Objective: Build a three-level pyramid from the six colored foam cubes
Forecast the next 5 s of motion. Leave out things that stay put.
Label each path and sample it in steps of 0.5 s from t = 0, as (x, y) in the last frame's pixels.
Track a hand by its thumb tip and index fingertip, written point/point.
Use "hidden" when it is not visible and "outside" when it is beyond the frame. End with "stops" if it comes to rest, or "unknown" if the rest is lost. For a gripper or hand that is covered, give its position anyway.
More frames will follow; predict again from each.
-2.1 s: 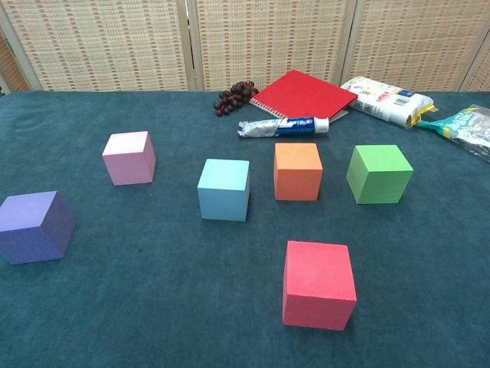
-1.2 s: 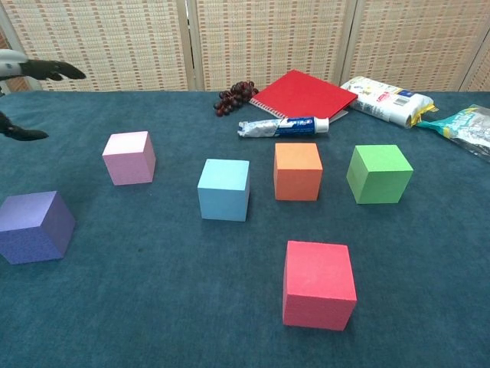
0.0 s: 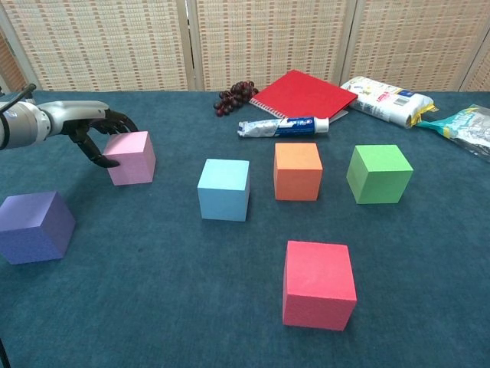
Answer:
pink foam cube: (129, 158) (135, 167) (155, 179) (173, 181) (179, 184) (182, 183) (188, 187) stops
light blue foam cube: (224, 189) (224, 189) (224, 189) (225, 189) (226, 188) (229, 188) (232, 190) stops
left robot hand: (119, 164)/(139, 133) (122, 173)/(146, 141) (142, 185)/(168, 151) (161, 188)/(186, 154) (170, 191)/(192, 156) (173, 191)/(195, 156) (179, 194)/(201, 158) (180, 196)/(201, 160) (181, 197)/(203, 161) (182, 196)/(204, 160) (180, 199)/(207, 155)

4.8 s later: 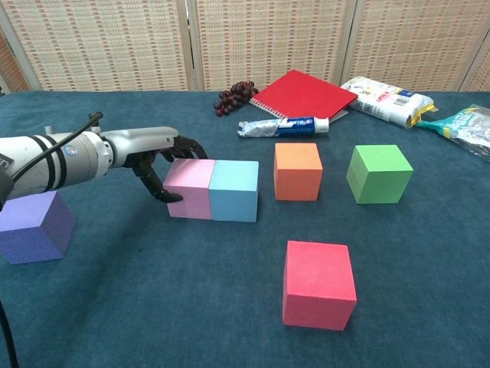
orange foam cube: (297, 172) (297, 172) (297, 172) (297, 172) (297, 172) (299, 170) (305, 175) (292, 186) (284, 189) (279, 189) (276, 188)
left robot hand: (182, 199)/(207, 160) (177, 199)/(207, 146) (127, 153)/(158, 90) (89, 155)/(121, 88) (63, 158)/(96, 89) (57, 158)/(90, 89) (55, 158)/(88, 88) (51, 159)/(83, 88) (49, 159)/(81, 88) stops
right robot hand: outside outside (462, 139)/(420, 60) (369, 164)/(340, 102) (308, 180)/(291, 134) (303, 182)/(295, 142) (310, 189)/(303, 146) (295, 201)/(289, 156) (287, 204)/(282, 159) (281, 204)/(276, 159) (279, 202)/(274, 158)

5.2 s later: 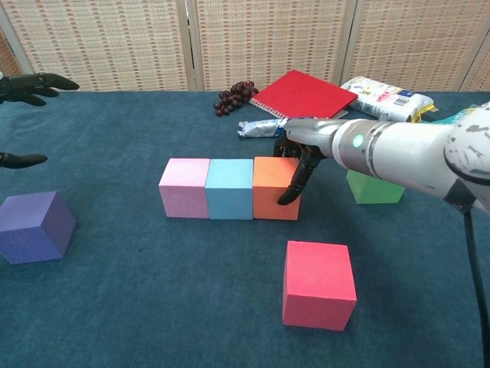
pink foam cube: (185, 188) (183, 188) (183, 188) (183, 188) (182, 188) (173, 187) stops
light blue foam cube: (230, 189) (227, 189) (227, 189) (227, 189) (226, 189) (217, 189) stops
orange foam cube: (276, 188) (275, 189) (274, 190) (274, 190) (273, 190) (263, 189) stops
purple foam cube: (34, 228) (34, 228) (34, 228) (34, 228) (34, 228) (34, 228) (34, 228) (34, 228) (34, 228) (36, 218) (105, 143)
left robot hand: (47, 159)/(79, 87) (46, 159)/(77, 89) (46, 159)/(77, 88) (46, 156)/(76, 84) (43, 153)/(73, 81) (33, 156)/(63, 85) (8, 180)/(47, 106) (10, 231)/(56, 156) (16, 241)/(56, 172) (28, 226)/(56, 182) (93, 149)/(125, 107)
right robot hand: (279, 202)/(274, 158) (277, 203)/(271, 159) (278, 205)/(266, 152) (292, 197)/(274, 134) (310, 178)/(288, 117) (288, 180)/(269, 120) (328, 142)/(305, 74) (427, 110)/(407, 30) (461, 110)/(442, 29) (469, 114)/(452, 32) (488, 100)/(475, 20)

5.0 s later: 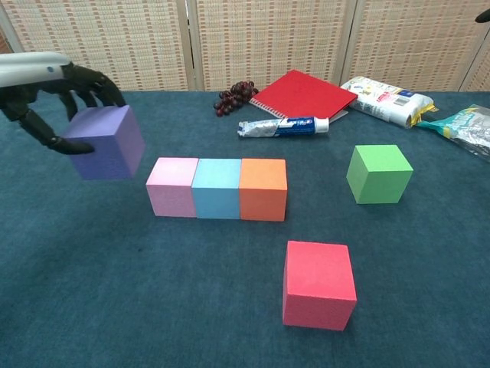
purple foam cube: (105, 143) (168, 145) (180, 146) (186, 150) (191, 153) stops
left robot hand: (93, 149)/(125, 107) (162, 149)/(190, 113) (175, 150)/(201, 115) (182, 154)/(207, 119) (188, 157)/(212, 122) (190, 154)/(214, 119) (190, 157)/(214, 122) (188, 154)/(215, 116) (186, 169)/(222, 115) (162, 150)/(199, 86) (175, 154)/(216, 97)
right robot hand: (488, 100)/(475, 20) outside outside outside outside outside outside outside outside (488, 113)/(485, 33) (488, 114)/(471, 31)

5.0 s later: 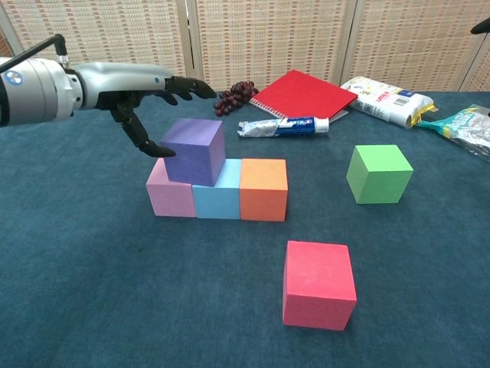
left robot hand: (175, 154)/(216, 97) (192, 151)/(225, 112) (195, 149)/(220, 121) (197, 154)/(220, 125) (196, 154)/(220, 125) (196, 155)/(220, 126) (198, 155)/(221, 126) (199, 154)/(221, 125) (199, 157)/(224, 125) (194, 159)/(227, 118) (168, 151)/(206, 92)
right robot hand: (488, 114)/(471, 31) (488, 114)/(479, 31) (488, 115)/(483, 33) (488, 115)/(484, 35) (488, 116)/(485, 35) (488, 116)/(485, 35) (488, 116)/(486, 35) (488, 117)/(487, 36) outside (488, 118)/(487, 38) (482, 127)/(474, 49)

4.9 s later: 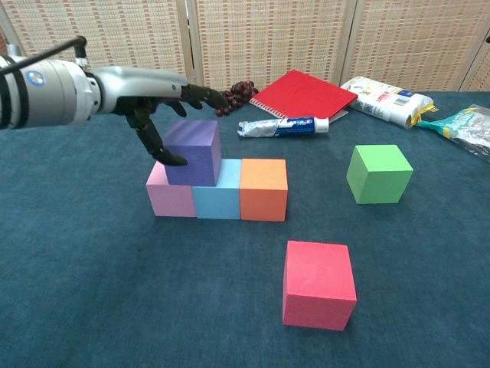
green foam cube: (379, 174) (379, 174) (379, 174) (377, 160) (344, 138) (284, 135) (249, 144) (243, 150) (242, 151) stops
left robot hand: (187, 163)/(227, 107) (93, 104)/(119, 35) (37, 109)/(59, 48) (14, 109)/(37, 46) (2, 100)/(14, 51) outside outside outside outside outside outside
right robot hand: (488, 120)/(486, 40) (448, 155)/(426, 87) (397, 181)/(377, 136) (388, 169)/(376, 127) (352, 148)/(343, 105) (287, 144)/(283, 101) (248, 152)/(250, 111) (243, 158)/(247, 117) (241, 160)/(247, 119) stops

